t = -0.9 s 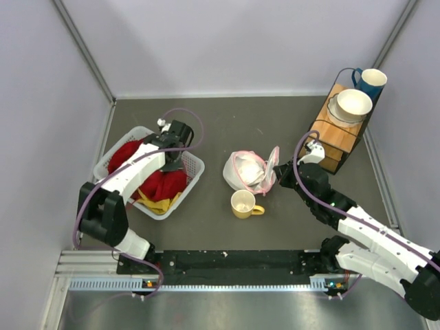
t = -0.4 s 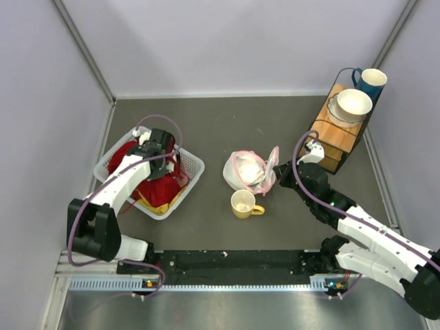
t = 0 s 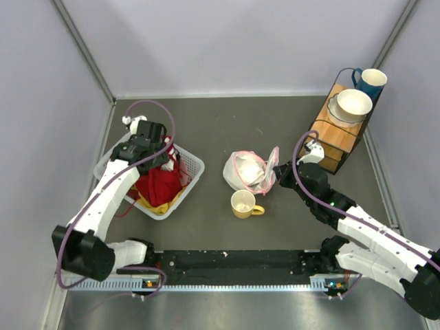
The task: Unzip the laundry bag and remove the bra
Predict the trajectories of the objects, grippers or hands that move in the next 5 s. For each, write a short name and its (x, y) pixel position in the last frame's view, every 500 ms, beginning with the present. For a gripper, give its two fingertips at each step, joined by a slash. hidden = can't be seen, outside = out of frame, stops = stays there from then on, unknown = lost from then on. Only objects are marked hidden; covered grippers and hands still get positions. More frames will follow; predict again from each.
white bra: (250, 171) (250, 171) (250, 171) (251, 172) (252, 165) (231, 139) (169, 151) (146, 162) (144, 164) stops
robot's left gripper: (144, 165)/(161, 159) (203, 144)/(219, 144) (246, 166)/(260, 169) (250, 172)/(258, 175) (249, 157)/(249, 157) (240, 118)/(240, 118) (153, 116)/(153, 116) (139, 158)/(139, 158) (133, 160)/(143, 153) (122, 148)/(138, 137) (126, 152)/(136, 145)

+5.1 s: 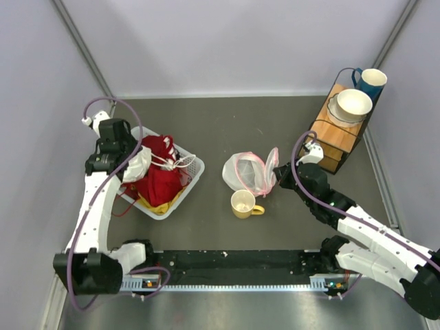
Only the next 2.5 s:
white mesh laundry bag with pink trim: (250, 172) (250, 172) (253, 164) (268, 135) (273, 136) (274, 137)
robot's left gripper: (126, 152)/(135, 145) (139, 166)/(145, 158) (118, 150)/(133, 135) (124, 147)/(140, 133) (132, 141)/(150, 130) (138, 140)/(156, 129)
robot's right gripper: (275, 168)/(275, 168) (276, 168)/(276, 168) (277, 140)/(277, 140) (279, 96)/(279, 96) (270, 96)/(295, 99) (280, 118)/(306, 120)

